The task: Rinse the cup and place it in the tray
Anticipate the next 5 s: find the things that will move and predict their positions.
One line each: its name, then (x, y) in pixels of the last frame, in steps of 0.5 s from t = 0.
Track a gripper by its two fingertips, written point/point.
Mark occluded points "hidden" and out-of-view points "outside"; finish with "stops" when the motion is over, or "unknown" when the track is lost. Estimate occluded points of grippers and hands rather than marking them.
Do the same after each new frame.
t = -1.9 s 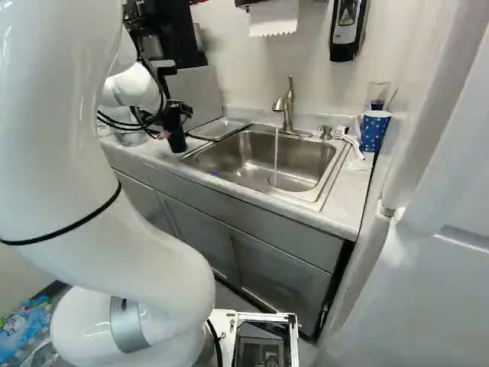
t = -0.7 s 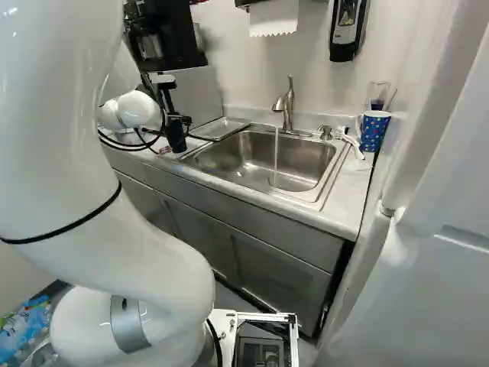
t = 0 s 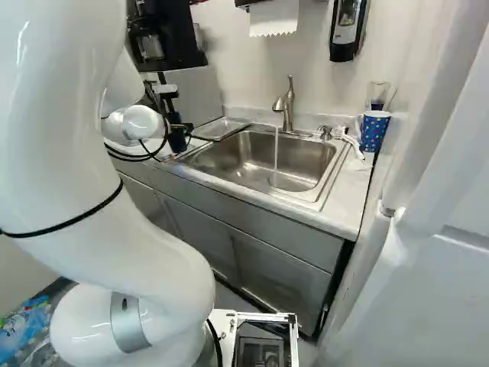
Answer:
dark blue cup: (175, 131) (174, 132) (173, 132) (172, 128) (172, 123) (174, 117) (178, 111) (186, 109) (197, 109) (209, 109) (221, 109)
black robot gripper: (162, 128)/(190, 126) (164, 129)/(186, 128) (166, 130)/(183, 128) (165, 126)/(183, 125) (165, 121)/(183, 119) (167, 114)/(185, 113) (171, 109)/(189, 107) (178, 106)/(196, 105) (189, 106)/(208, 105) (201, 106)/(220, 106) (213, 107)/(232, 107)

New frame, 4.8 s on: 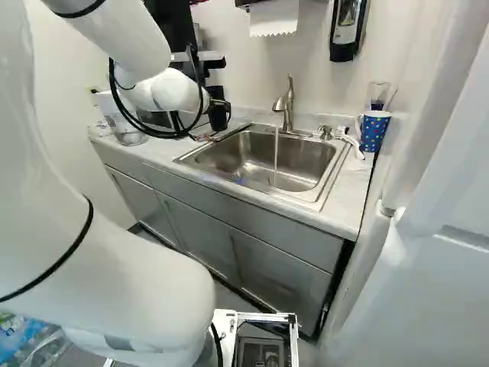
dark blue cup: (216, 109) (229, 111) (241, 114) (249, 118) (258, 126) (263, 136) (269, 143) (273, 144) stops
black robot gripper: (208, 106)/(227, 106) (221, 108)/(240, 109) (232, 112)/(251, 112) (241, 115)/(260, 117) (249, 123)/(268, 125) (255, 133)/(274, 136) (261, 141)/(280, 143) (264, 142)/(283, 144) stops

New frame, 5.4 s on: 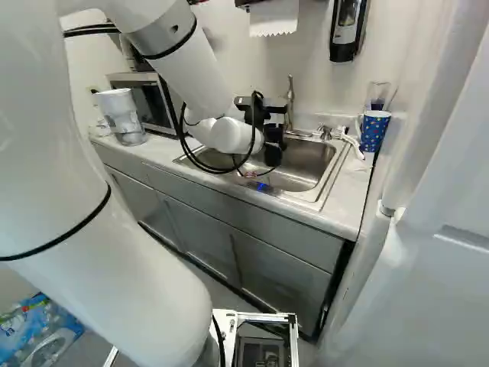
dark blue cup: (273, 144) (273, 144) (273, 144) (273, 144) (273, 144) (273, 144) (273, 144) (273, 144) (273, 144) (266, 144) (254, 141)
black robot gripper: (264, 142)/(283, 144) (264, 142)/(283, 144) (264, 142)/(283, 144) (264, 142)/(283, 144) (264, 142)/(283, 144) (264, 142)/(283, 144) (264, 142)/(283, 144) (264, 142)/(283, 144) (264, 142)/(283, 144) (258, 142)/(277, 144) (246, 139)/(264, 141)

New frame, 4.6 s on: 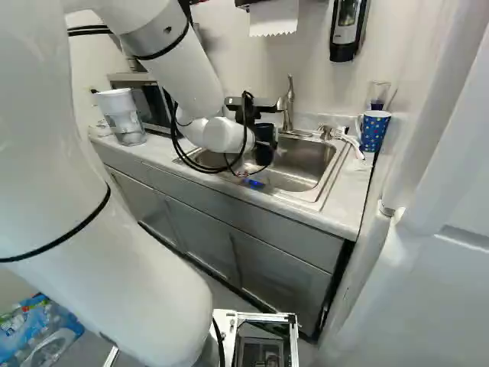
dark blue cup: (264, 144) (252, 141) (241, 133) (232, 125) (228, 116) (226, 110) (225, 103) (225, 98) (226, 95) (226, 91) (227, 90)
black robot gripper: (256, 141)/(275, 144) (243, 138)/(262, 141) (233, 131)/(252, 133) (223, 122)/(243, 123) (220, 114)/(239, 115) (218, 108)/(237, 109) (217, 101)/(236, 102) (217, 95)/(236, 99) (219, 89)/(235, 99) (220, 84)/(234, 99) (223, 82)/(231, 99)

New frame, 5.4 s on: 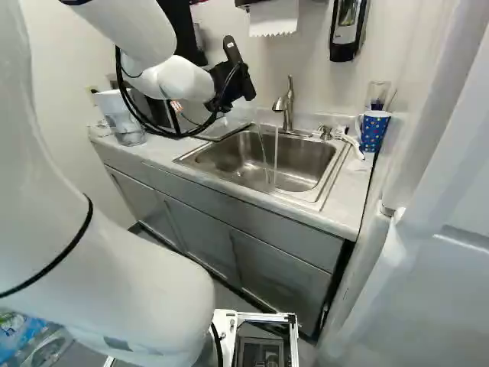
black robot gripper: (225, 80)/(229, 99) (227, 81)/(228, 100) (230, 83)/(226, 102) (232, 86)/(224, 105) (232, 88)/(223, 106) (232, 88)/(223, 106) (231, 86)/(224, 104) (229, 82)/(226, 102) (226, 80)/(228, 100) (224, 81)/(230, 99) (221, 83)/(232, 99)

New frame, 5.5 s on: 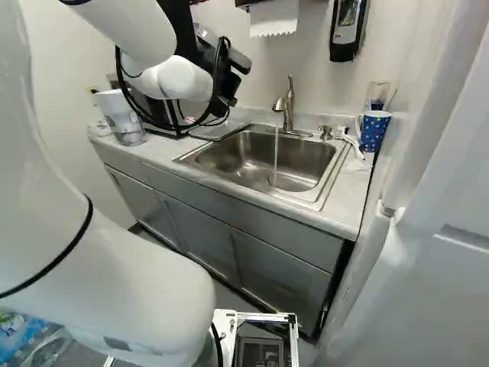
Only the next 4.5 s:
dark blue cup: (226, 92) (225, 93) (225, 94) (225, 93) (224, 93) (220, 94) (218, 98) (217, 104) (216, 109) (217, 115)
black robot gripper: (219, 85)/(234, 99) (217, 89)/(235, 97) (216, 90)/(236, 95) (216, 91)/(236, 93) (215, 90)/(235, 91) (211, 91)/(231, 92) (209, 96)/(228, 97) (209, 102)/(227, 102) (209, 107)/(226, 108) (209, 113)/(226, 114)

